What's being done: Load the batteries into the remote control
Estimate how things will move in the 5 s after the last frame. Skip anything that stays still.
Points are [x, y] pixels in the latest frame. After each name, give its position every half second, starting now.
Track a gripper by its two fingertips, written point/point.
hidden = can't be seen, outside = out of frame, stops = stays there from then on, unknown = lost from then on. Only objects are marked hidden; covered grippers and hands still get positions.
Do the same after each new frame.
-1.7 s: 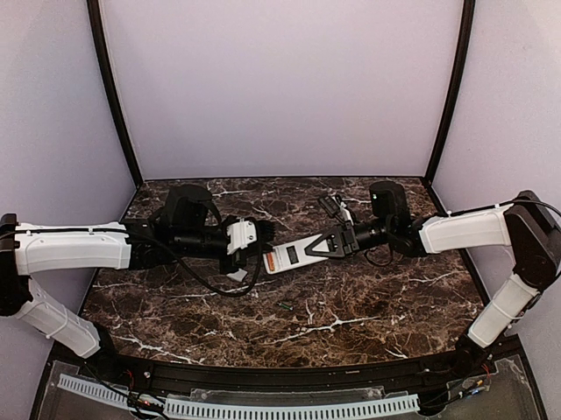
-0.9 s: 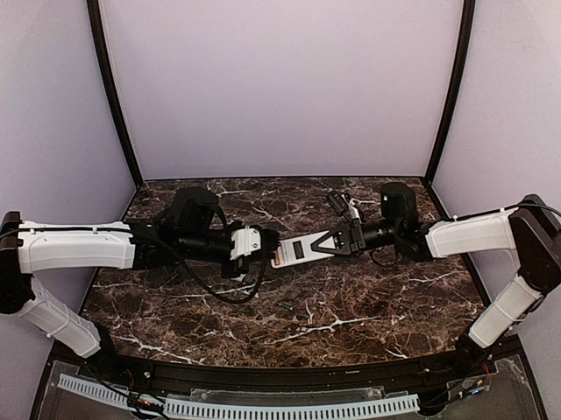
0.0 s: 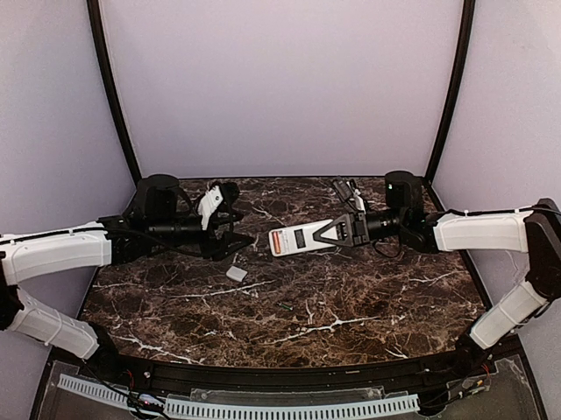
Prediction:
white remote control: [305, 237] [304, 238] [304, 238] [324, 237] [345, 236] [353, 241] [354, 244] [349, 246] [329, 246] [320, 248] [319, 248]
orange battery: [276, 242] [275, 244] [275, 245] [297, 242] [320, 238] [329, 243] [329, 244] [325, 245] [302, 242] [295, 243] [293, 243]
dark green battery: [286, 306] [286, 306] [286, 306] [286, 306] [286, 306] [286, 306] hidden [286, 298] [285, 248] stops
robot's left gripper: [243, 217]/[253, 241] [263, 222]/[270, 237] [269, 223]/[275, 236] [254, 210]/[264, 230] [282, 282]/[281, 299] [289, 296]/[287, 308] [287, 302]/[284, 312] [281, 304]/[281, 307] [283, 245]/[285, 246] [287, 250]/[289, 251] [291, 247]/[293, 247]
robot's right gripper: [314, 237]/[314, 237] [312, 239]/[312, 238] [312, 238]/[312, 238] [332, 225]/[333, 226] [353, 233]/[354, 235] [358, 242]/[360, 243] [359, 242]/[360, 244] [354, 245]/[355, 246] [331, 246]/[333, 248] [324, 246]/[325, 248] [321, 248]/[322, 250]

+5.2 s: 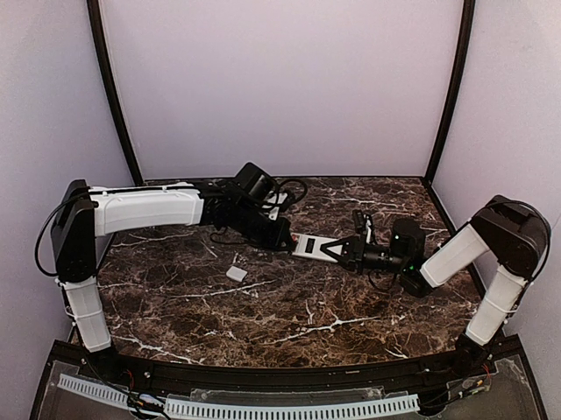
white remote control: [318, 249] [316, 250] [315, 251] [313, 254] [310, 259] [306, 261] [303, 262] stops
orange battery: [293, 242] hidden [288, 248] [285, 252] [282, 259] hidden hidden hidden hidden hidden hidden
dark green battery: [290, 247] [290, 248] [290, 249] [289, 254] [286, 262] hidden hidden hidden hidden hidden hidden
robot's left gripper: [292, 248]/[294, 248] [291, 245]/[293, 245] [285, 244]/[299, 246] [255, 221]/[273, 237] [273, 251]/[274, 273] [275, 266]/[274, 278] [274, 275]/[273, 284] [272, 268]/[272, 280] [277, 266]/[277, 279] [280, 266]/[280, 275] [279, 267]/[279, 274]
robot's right gripper: [321, 248]/[322, 250] [320, 250]/[321, 252] [320, 251]/[320, 253] [319, 254]/[320, 257] [315, 260]/[315, 262] [310, 263]/[310, 266] stops

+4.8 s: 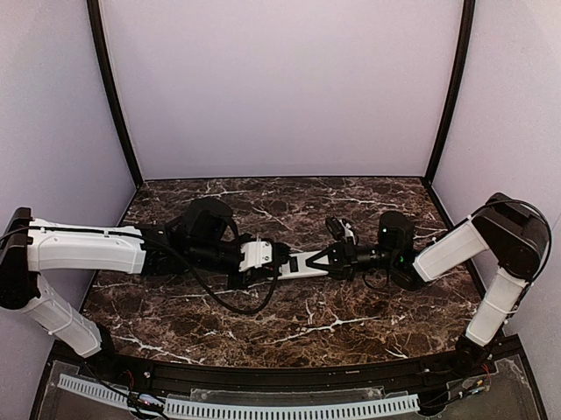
white remote control: [301, 264] [300, 262] [300, 261] [300, 266] [301, 263] [313, 253] [320, 255] [320, 261] [319, 261] [318, 261] [313, 269]
orange battery: hidden hidden hidden [269, 269] [271, 266] [285, 257] [293, 259] [293, 266] [292, 265] [291, 265] [285, 274]
dark green battery: hidden hidden hidden [274, 269] [276, 266] [290, 257] [298, 258] [297, 265] [297, 265] [296, 264] [290, 273]
white battery cover: hidden hidden hidden hidden [237, 274] [237, 274] [237, 274] hidden hidden hidden [252, 256]
robot's left gripper: [280, 267]/[280, 274] [279, 266]/[279, 270] [280, 264]/[280, 266] [275, 258]/[276, 260] [270, 237]/[273, 256] [240, 222]/[254, 238] [220, 253]/[243, 264] [219, 268]/[245, 279] [224, 269]/[244, 279] [229, 268]/[241, 277] [253, 250]/[258, 268]
robot's right gripper: [307, 264]/[307, 267] [306, 262]/[306, 265] [306, 260]/[306, 263] [305, 266]/[305, 269] [308, 261]/[308, 264] [323, 252]/[323, 254] [326, 254]/[327, 256] [325, 261]/[326, 263] [325, 261]/[325, 263] [325, 258]/[326, 260] [318, 271]/[318, 274]

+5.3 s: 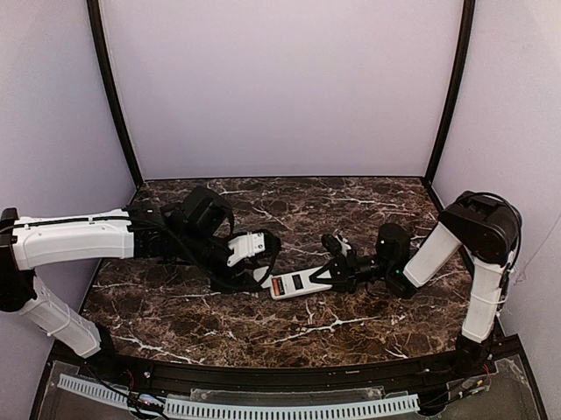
white remote control: [305, 281] [303, 280] [301, 280] [301, 280] [301, 281] [301, 281] [301, 281] [300, 277] [298, 268] [296, 258] [295, 254]
white battery cover: [262, 276] [268, 279] [273, 281] [274, 281] [275, 282] [275, 282] [274, 283] [273, 279] [271, 267] [269, 257] [268, 253]
robot's left gripper: [259, 270]/[261, 289] [268, 277]/[269, 297] [269, 273]/[270, 292] [269, 274]/[271, 293] [270, 274]/[272, 296] [270, 273]/[272, 298] [270, 263]/[275, 295] [252, 221]/[266, 233] [254, 242]/[268, 241] stops
robot's right gripper: [311, 280]/[310, 283] [306, 279]/[306, 282] [306, 278]/[306, 281] [306, 279]/[306, 282] [306, 280]/[306, 282] [306, 279]/[306, 282] [307, 280]/[307, 283] [307, 276]/[307, 279] [303, 266]/[303, 269] [303, 257]/[303, 260] [302, 253]/[302, 256]

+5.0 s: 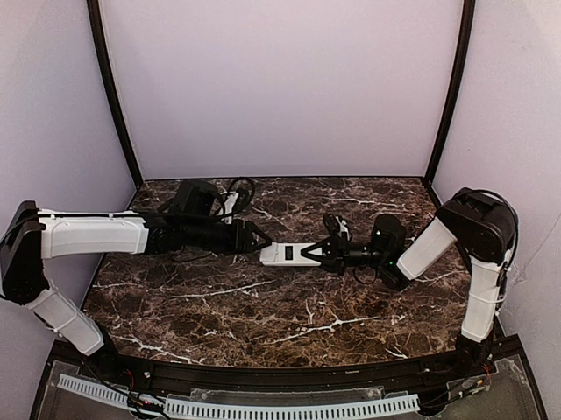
white battery cover: [268, 253] [268, 252] [269, 250] [270, 249] stops
robot's left gripper: [257, 244]/[271, 242] [261, 247]/[272, 245] [263, 248]/[270, 246] [264, 248]/[270, 247] stops

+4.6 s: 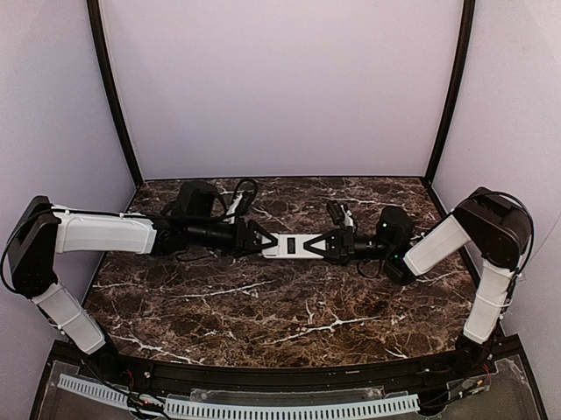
robot's left gripper: [266, 246]/[276, 242] [267, 245]/[275, 239] [269, 247]/[275, 242] [272, 249]/[278, 244] [268, 244]/[278, 235] [264, 235]/[272, 225] [264, 236]/[272, 226] [265, 238]/[272, 228] [266, 240]/[273, 230] [263, 246]/[274, 236] [256, 211]/[271, 220]

